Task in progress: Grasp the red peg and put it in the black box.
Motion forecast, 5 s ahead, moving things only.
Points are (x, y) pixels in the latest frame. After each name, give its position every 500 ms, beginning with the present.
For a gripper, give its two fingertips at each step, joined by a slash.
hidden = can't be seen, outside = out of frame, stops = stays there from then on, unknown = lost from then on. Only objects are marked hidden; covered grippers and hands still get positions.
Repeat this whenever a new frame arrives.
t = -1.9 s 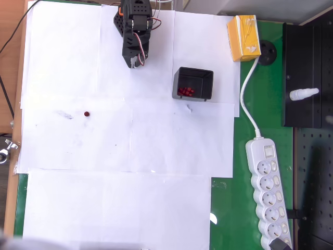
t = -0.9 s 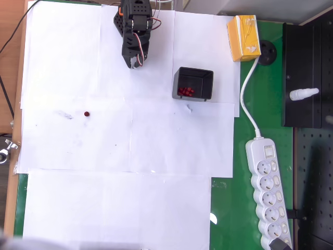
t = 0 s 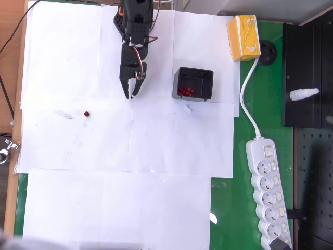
black robot gripper: (127, 98)/(131, 98) (124, 99)/(128, 99) (125, 103)/(129, 103) (127, 105)/(131, 105) (127, 106)/(131, 106) (107, 105)/(111, 106) (99, 103)/(102, 104) (96, 102)/(104, 104) (95, 103)/(117, 108) (95, 103)/(127, 111) (94, 105)/(127, 112)

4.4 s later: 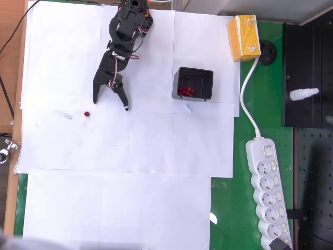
black robot gripper: (95, 103)/(127, 110) (94, 105)/(127, 112) (94, 107)/(127, 114) (93, 108)/(127, 115) (84, 108)/(118, 118) (83, 108)/(117, 118) (82, 107)/(114, 117) (79, 109)/(112, 119) (77, 112)/(110, 122) stops

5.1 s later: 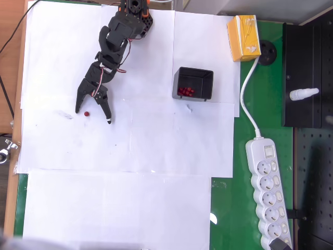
black robot gripper: (77, 113)/(110, 123) (78, 112)/(111, 122) (79, 110)/(112, 121) (79, 110)/(112, 120) (79, 110)/(112, 121) (79, 110)/(113, 121) (79, 110)/(112, 121) (80, 111)/(113, 122) (82, 113)/(115, 123) stops

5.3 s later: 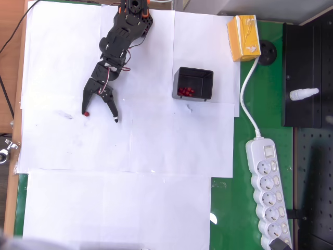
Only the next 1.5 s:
black robot gripper: (83, 114)/(117, 122) (83, 115)/(116, 122) (82, 115)/(113, 123) (83, 115)/(106, 124)

